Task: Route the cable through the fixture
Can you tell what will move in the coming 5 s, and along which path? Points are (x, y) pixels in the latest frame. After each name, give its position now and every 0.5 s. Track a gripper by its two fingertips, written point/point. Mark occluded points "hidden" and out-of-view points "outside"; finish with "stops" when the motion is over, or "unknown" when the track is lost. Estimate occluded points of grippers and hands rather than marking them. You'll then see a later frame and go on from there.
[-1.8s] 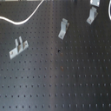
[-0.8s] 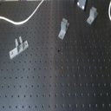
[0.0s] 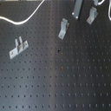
white cable: (41, 4) (42, 3) (42, 2) (42, 2) (43, 2) (43, 1) (44, 1) (44, 1) (44, 1) (47, 1) (52, 2)
robot gripper: (96, 5)/(98, 4) (94, 7)/(95, 6) (92, 5)/(94, 4) (90, 5)/(92, 5) (90, 8)/(92, 7) (89, 8)/(91, 7) (85, 6)/(87, 5) (83, 5)/(85, 4) (86, 6)/(88, 5) (89, 10)/(91, 9) (90, 14)/(92, 14)

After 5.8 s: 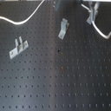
white cable: (60, 3) (60, 3) (59, 2) stops
robot gripper: (92, 22)/(94, 22) (95, 19)/(97, 18) (96, 13)/(98, 12) (94, 9)/(96, 8) (91, 8)/(93, 7) (88, 6)/(89, 5) (86, 7)/(88, 6) (87, 9)/(88, 8) (88, 11)/(90, 10) (89, 11)/(91, 10) (89, 11)/(91, 10)

